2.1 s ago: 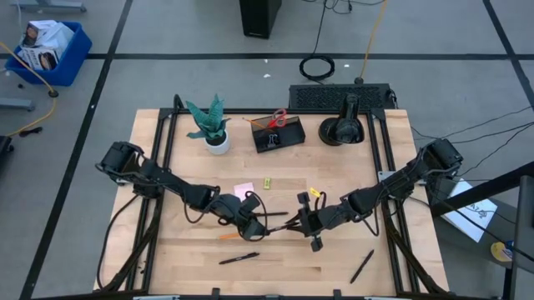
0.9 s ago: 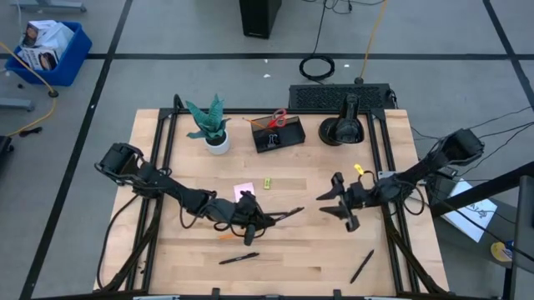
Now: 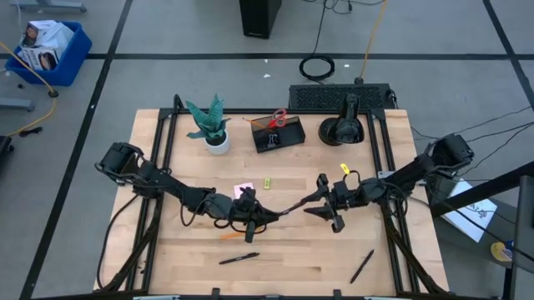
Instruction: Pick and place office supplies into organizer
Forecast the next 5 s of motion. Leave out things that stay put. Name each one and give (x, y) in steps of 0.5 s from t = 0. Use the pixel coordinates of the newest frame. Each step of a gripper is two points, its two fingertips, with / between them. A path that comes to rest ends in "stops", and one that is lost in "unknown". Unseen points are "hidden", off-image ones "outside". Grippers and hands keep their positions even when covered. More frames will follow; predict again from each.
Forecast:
dark purple pen: (290, 209) (290, 208) (290, 208) (290, 207) (285, 195) (279, 172) (271, 141) (265, 123) (263, 124) stops
robot's left gripper: (279, 216)/(279, 217) (279, 213)/(279, 215) (280, 214)/(280, 215) (274, 213)/(275, 219) (263, 218)/(266, 228) (253, 220)/(257, 230) (252, 221)/(256, 232) stops
robot's right gripper: (304, 209)/(301, 201) (301, 206)/(299, 200) (301, 205)/(300, 203) (300, 205)/(300, 203) (296, 193)/(295, 191) (280, 168)/(280, 166) (271, 131)/(272, 129) (261, 117)/(262, 116) (262, 118)/(263, 116) (261, 120)/(263, 116) (260, 165)/(260, 160)

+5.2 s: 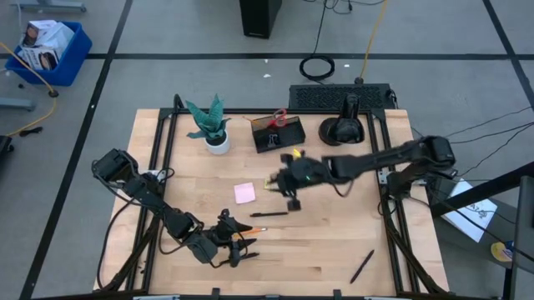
black pen: (270, 214) (270, 214) (270, 214) (270, 214) (270, 214) (269, 213) (268, 212) (267, 207) (264, 197) (261, 187) (260, 181)
robot's left gripper: (254, 228)/(257, 239) (256, 222)/(260, 233) (262, 209)/(264, 221) (240, 202)/(240, 210) (240, 196)/(240, 204) (241, 186)/(242, 194) (242, 185)/(243, 193) (242, 186)/(243, 193) (234, 165)/(234, 171) (237, 169)/(237, 176) (240, 169)/(240, 175)
robot's right gripper: (269, 189)/(268, 184) (291, 211)/(290, 206) (295, 207)/(295, 202) (295, 208)/(294, 203) (282, 218)/(281, 209) (282, 214)/(282, 205) (283, 214)/(282, 211) (280, 214)/(280, 212) (275, 210)/(274, 208) (275, 191)/(275, 190) (274, 184)/(275, 183)

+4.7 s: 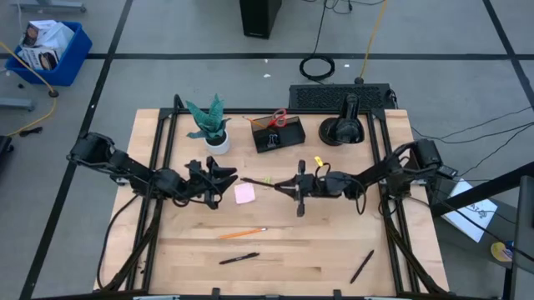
robot's left gripper: (237, 169)/(238, 176) (240, 169)/(241, 174) (254, 173)/(255, 179) (255, 176)/(257, 182) (254, 181)/(256, 188) (246, 178)/(248, 185) (245, 181)/(248, 194) (246, 183)/(248, 192) (247, 186)/(247, 188) stops

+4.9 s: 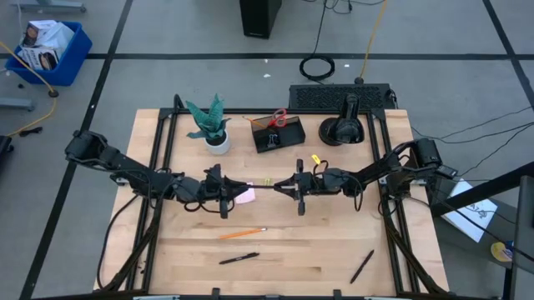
black pen: (257, 187) (257, 186) (257, 185) (257, 185) (257, 174) (256, 149) (254, 121) (258, 119) (263, 123) stops
robot's left gripper: (248, 185)/(248, 187) (248, 183)/(248, 186) (248, 183)/(248, 185) (247, 182)/(248, 185) (246, 175)/(247, 178) (249, 150)/(250, 152) (246, 120)/(248, 121) (246, 105)/(248, 106) (254, 108)/(257, 109) (257, 117)/(260, 118) (256, 118)/(264, 122)
robot's right gripper: (274, 189)/(274, 186) (274, 190)/(274, 185) (274, 192)/(274, 186) (276, 193)/(276, 188) (277, 197)/(277, 192) (283, 210)/(282, 205) stops

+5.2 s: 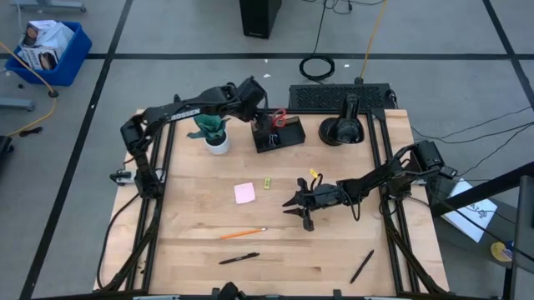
robot's left gripper: (254, 113)/(265, 119) (256, 119)/(264, 131) (268, 169)/(273, 186) (257, 209)/(257, 228) (253, 218)/(252, 237) (253, 218)/(252, 237) (253, 218)/(252, 237) (252, 218)/(252, 237) (252, 218)/(252, 237) (255, 213)/(256, 228) (256, 220)/(257, 231)
robot's right gripper: (283, 211)/(282, 206) (284, 212)/(284, 207) (287, 222)/(286, 217) (272, 231)/(271, 225) (263, 232)/(261, 226) (263, 233)/(262, 225) (260, 232)/(259, 224) (262, 232)/(261, 226) (262, 227)/(262, 226) (267, 227)/(266, 227) (271, 226)/(271, 226)

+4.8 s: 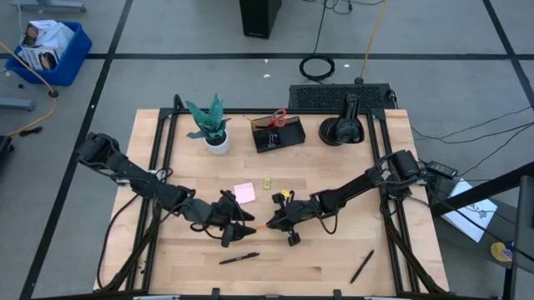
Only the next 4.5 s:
orange pencil: (249, 230) (254, 239) (255, 240) (255, 240) (256, 240) (257, 240) (258, 241) (256, 241) (258, 240) (262, 238)
robot's left gripper: (256, 219)/(257, 231) (253, 226)/(255, 233) stops
robot's right gripper: (267, 226)/(266, 225) (272, 231)/(272, 230) (279, 237)/(279, 237) (281, 240)/(276, 230) (275, 240)/(270, 228) (272, 242)/(268, 232) (273, 242)/(269, 234) (274, 240)/(271, 234) (273, 237)/(273, 236) (269, 235)/(269, 234)

